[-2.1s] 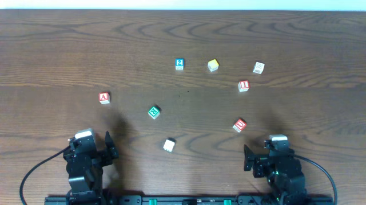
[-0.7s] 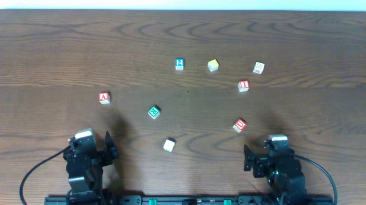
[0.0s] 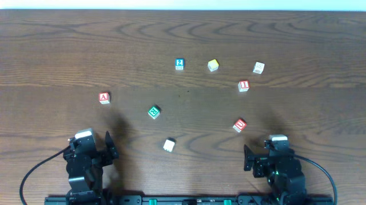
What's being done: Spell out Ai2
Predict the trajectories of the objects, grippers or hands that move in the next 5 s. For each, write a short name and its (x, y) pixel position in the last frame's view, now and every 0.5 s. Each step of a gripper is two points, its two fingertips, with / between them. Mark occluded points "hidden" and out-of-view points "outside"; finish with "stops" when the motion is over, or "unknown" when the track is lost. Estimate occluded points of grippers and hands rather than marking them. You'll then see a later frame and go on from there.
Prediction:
robot's right gripper: (246, 146)/(274, 144) (247, 129)/(275, 129) (272, 110)/(288, 119) (289, 90)/(307, 103) (276, 47)/(296, 56) (242, 48)/(266, 47) (234, 76)/(256, 73) (234, 87)/(254, 84) (240, 88)/(250, 86) (242, 87)/(249, 86) (205, 65)/(212, 64)

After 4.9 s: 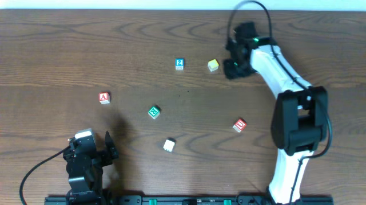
robot's right gripper: (223, 71)/(229, 70) (182, 80)/(189, 79) (187, 91)/(193, 92) (184, 92)/(191, 93) (183, 92)/(192, 92) (181, 90)/(196, 90) (169, 56)/(187, 54) (175, 58)/(194, 56) (168, 65)/(187, 60) (169, 67)/(186, 63) (172, 66)/(183, 63)

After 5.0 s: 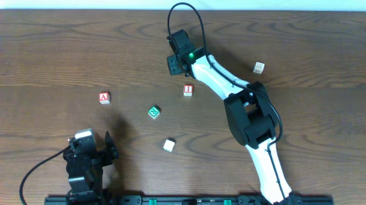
robot's right gripper: (172, 66)/(183, 63) (175, 66)/(183, 64) (177, 66)/(183, 64) (199, 50)/(206, 49) (200, 79)/(206, 79) (198, 87)/(204, 87) (197, 88)/(203, 88) stops

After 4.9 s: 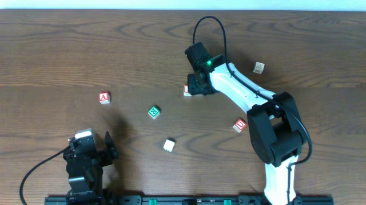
robot's left gripper: (78, 138)/(106, 132) (78, 138)/(106, 132) (78, 138)/(106, 132) (78, 138)/(106, 132) (78, 138)/(106, 132) (78, 138)/(106, 132) (96, 136)/(119, 129) (92, 128)/(115, 121) (78, 104)/(104, 94) (87, 97)/(114, 94) (93, 99)/(118, 97)
robot's right gripper: (194, 90)/(204, 89) (197, 77)/(207, 77) (211, 83)/(211, 83) (209, 84)/(209, 84) (211, 73)/(221, 73) (232, 65)/(244, 65) (222, 80)/(232, 79) (220, 82)/(232, 81) (216, 70)/(230, 68) (213, 66)/(227, 63) (212, 65)/(226, 63)

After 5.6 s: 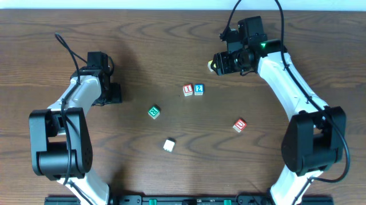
robot's left gripper: (98, 97)/(115, 96) (99, 97)/(110, 96) (102, 97)/(109, 97) (106, 90)/(112, 89) (153, 72)/(159, 72) (174, 87)/(180, 88) (174, 90)/(180, 90) stops

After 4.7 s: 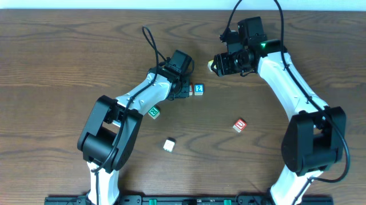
robot's left gripper: (176, 90)/(183, 90) (176, 90)/(183, 90) (175, 90)/(184, 90) (175, 87)/(184, 88) (176, 86)/(184, 86) (177, 83)/(185, 83) (175, 76)/(183, 77) (160, 74)/(161, 74) (166, 80)/(166, 80) (171, 79)/(171, 79) (171, 83)/(172, 83)
robot's right gripper: (212, 67)/(226, 65) (212, 67)/(226, 65) (212, 67)/(226, 65) (212, 67)/(226, 65) (212, 67)/(226, 65) (212, 67)/(226, 65) (212, 67)/(226, 65) (215, 77)/(215, 77) (208, 89)/(208, 89) (208, 91)/(208, 91) (208, 94)/(208, 94)

